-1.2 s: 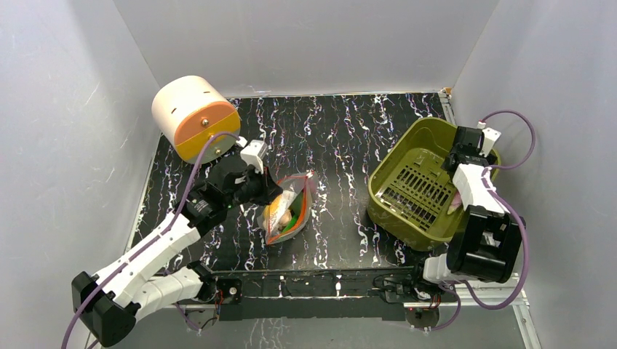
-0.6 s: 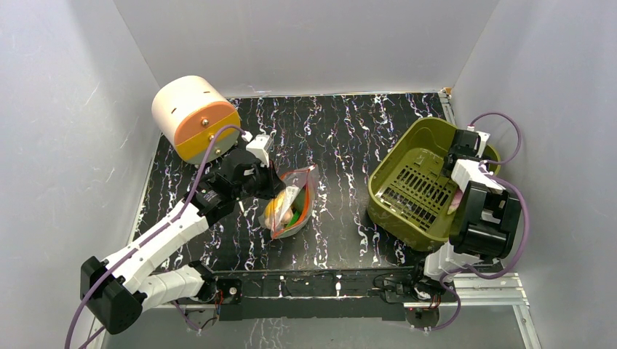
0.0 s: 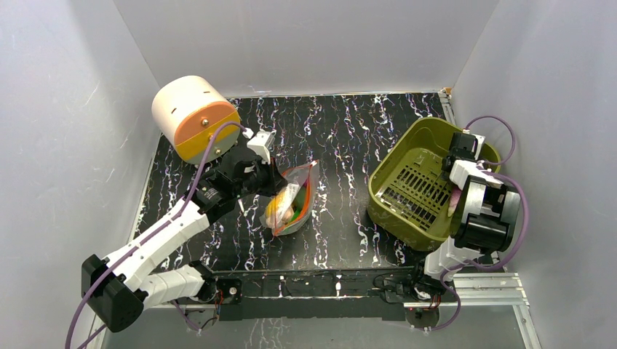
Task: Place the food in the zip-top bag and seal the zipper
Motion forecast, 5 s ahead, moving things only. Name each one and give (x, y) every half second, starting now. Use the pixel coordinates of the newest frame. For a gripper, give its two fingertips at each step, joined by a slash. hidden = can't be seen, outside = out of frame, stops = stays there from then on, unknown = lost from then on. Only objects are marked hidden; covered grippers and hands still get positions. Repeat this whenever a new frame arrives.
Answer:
clear zip-top bag with orange zipper: (289, 201) (291, 201) (291, 204) (293, 206) (296, 209) (306, 216) (308, 220) (306, 223) (303, 225) stops
purple toy eggplant: (457, 196) (456, 188) (453, 171) (427, 163) (398, 158) (375, 157) (350, 167) (322, 184) (316, 199) (317, 209) (313, 216)
robot's left gripper: (286, 182)/(286, 182) (292, 181)/(292, 181) (295, 185)/(295, 185) (298, 185)/(298, 185) (303, 190)/(303, 190) (309, 196)/(309, 196) (311, 199)/(311, 199) (311, 201)/(311, 201) (311, 204)/(311, 204) (308, 204)/(308, 204) (304, 201)/(304, 201)
robot's right gripper: (453, 183)/(464, 187) (456, 168)/(468, 173) (457, 146)/(469, 152) (423, 134)/(435, 137) (383, 139)/(393, 135) (360, 154)/(367, 143) (336, 174)/(338, 160) (303, 200)/(303, 184) (307, 215)/(305, 199) (313, 227)/(311, 212) (312, 225)/(311, 205)

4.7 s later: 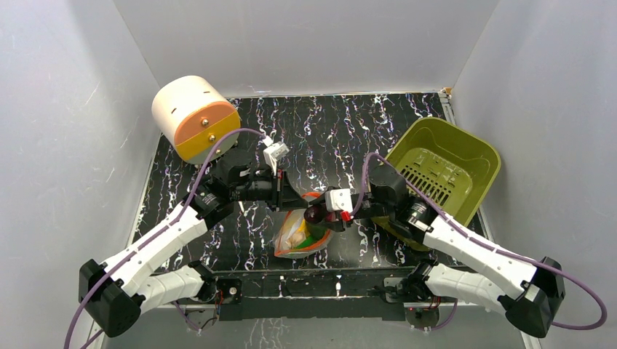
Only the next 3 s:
clear zip-top bag with orange zipper: (304, 229) (300, 223) (287, 207) (277, 198) (283, 198) stops
purple toy eggplant: (316, 213) (311, 218) (299, 204) (291, 194) (294, 199) stops
robot's left gripper: (307, 204)/(307, 204) (304, 200)/(304, 200) (286, 183)/(286, 183) (280, 175)/(280, 175) stops
robot's right gripper: (313, 227)/(311, 212) (312, 223)/(311, 203) (307, 190)/(316, 181) (339, 173)/(354, 177) (365, 172)/(383, 182) (378, 166)/(393, 176) (372, 171)/(380, 173)

